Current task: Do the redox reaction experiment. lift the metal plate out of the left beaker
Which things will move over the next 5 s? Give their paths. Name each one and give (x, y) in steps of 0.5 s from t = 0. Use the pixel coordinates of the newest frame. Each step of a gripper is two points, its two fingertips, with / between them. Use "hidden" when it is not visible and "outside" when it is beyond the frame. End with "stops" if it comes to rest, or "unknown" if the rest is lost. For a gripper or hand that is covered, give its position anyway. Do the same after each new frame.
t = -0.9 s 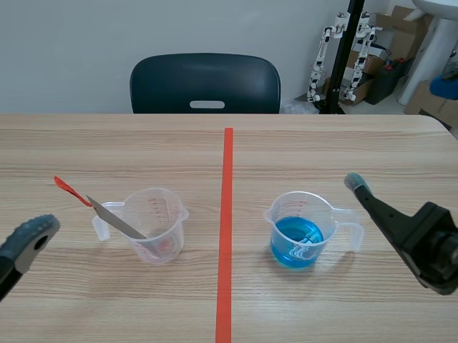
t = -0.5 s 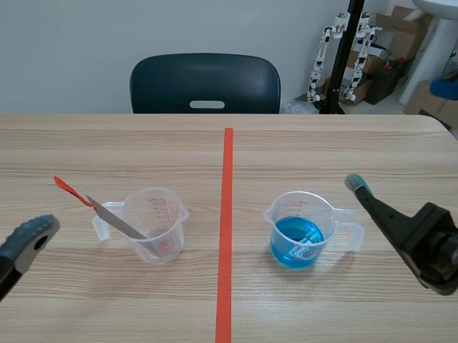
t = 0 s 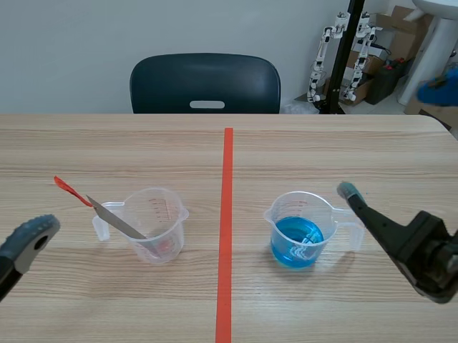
robot's left gripper: outside/(36, 211) outside/(36, 211) outside/(46, 236) outside/(29, 297) outside outside outside outside outside/(42, 341) outside/(42, 328) outside/(42, 328)
robot's right gripper: (355, 184)/(433, 96) (324, 207)/(378, 141) (247, 201)/(288, 129) (179, 228)/(214, 146) (151, 251)/(185, 172) (121, 245)/(156, 171) (92, 235)/(133, 164) (83, 234)/(126, 166) (92, 218)/(120, 175) (102, 204)/(112, 189) (108, 197)/(109, 196)

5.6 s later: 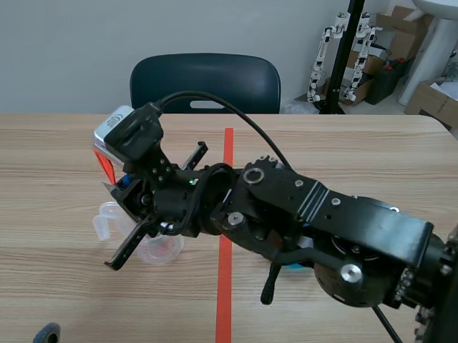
metal plate with red tag: (134, 217) (135, 191) (118, 155) (113, 108) (112, 91) (113, 96) (114, 101) stops
robot's right gripper: (122, 190)/(123, 189) (127, 158)/(128, 157) (110, 106)/(112, 105) (105, 27)/(107, 27) (101, 27)/(103, 27) (103, 35)/(105, 34) stops

